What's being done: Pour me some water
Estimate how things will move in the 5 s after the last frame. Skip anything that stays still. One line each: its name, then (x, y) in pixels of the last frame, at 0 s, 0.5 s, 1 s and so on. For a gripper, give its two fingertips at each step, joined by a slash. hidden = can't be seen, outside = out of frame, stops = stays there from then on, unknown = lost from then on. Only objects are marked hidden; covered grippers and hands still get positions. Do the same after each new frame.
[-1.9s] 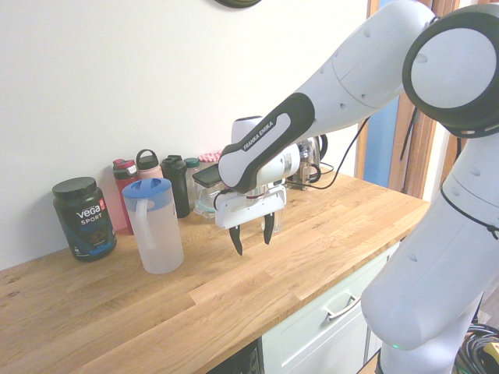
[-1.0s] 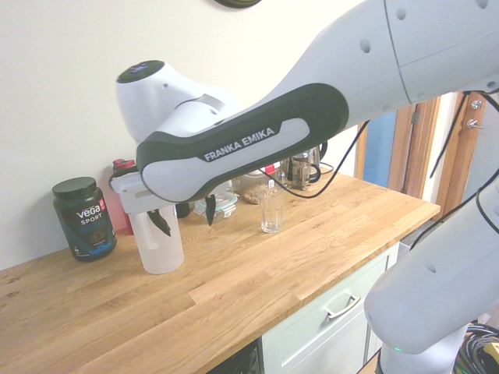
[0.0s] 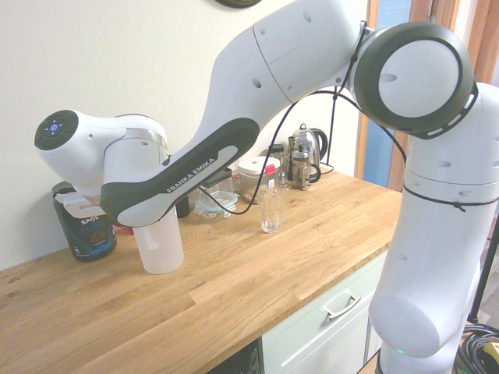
translucent pitcher with blue lid: (154, 226) (154, 226) (153, 227) (153, 224) (172, 217) (219, 208) (271, 203) (312, 198) (328, 183) (320, 172) (314, 168)
white gripper with black fingers: (129, 224)/(172, 213) (133, 224)/(170, 215) (137, 226)/(156, 221) (136, 223)/(150, 222) (163, 209)/(176, 203) (223, 193)/(232, 187) (285, 182)/(291, 181) (331, 177)/(334, 177) (346, 163)/(348, 161) (333, 153)/(335, 150) (325, 152)/(324, 148)

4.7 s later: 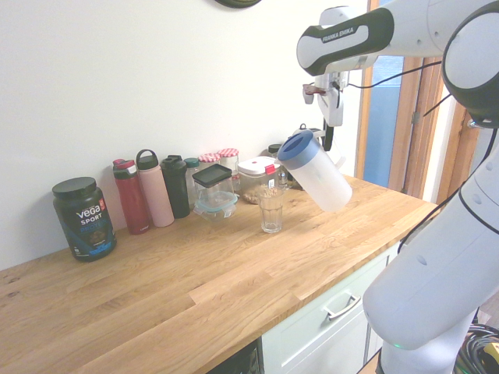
translucent pitcher with blue lid: (315, 170) (314, 167) (313, 171) (316, 171) (317, 171) (318, 154) (320, 153) (311, 159) (290, 154) (230, 166) (170, 189)
white gripper with black fingers: (326, 151)/(327, 148) (324, 152)/(322, 148) (317, 154)/(323, 154) (316, 155)/(324, 154) (316, 155)/(324, 153) (326, 137)/(330, 134) (333, 136)/(336, 132) (325, 145)/(330, 141) (302, 146)/(308, 141) (240, 158)/(246, 152) (177, 180)/(183, 173)

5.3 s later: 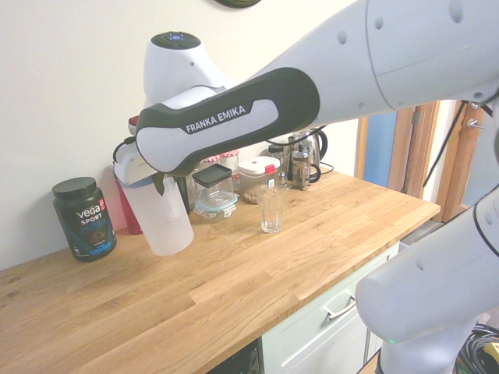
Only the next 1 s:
translucent pitcher with blue lid: (157, 206) (153, 223) (152, 228)
white gripper with black fingers: (161, 196)/(166, 189) (159, 212)/(164, 205) (160, 219)/(165, 212)

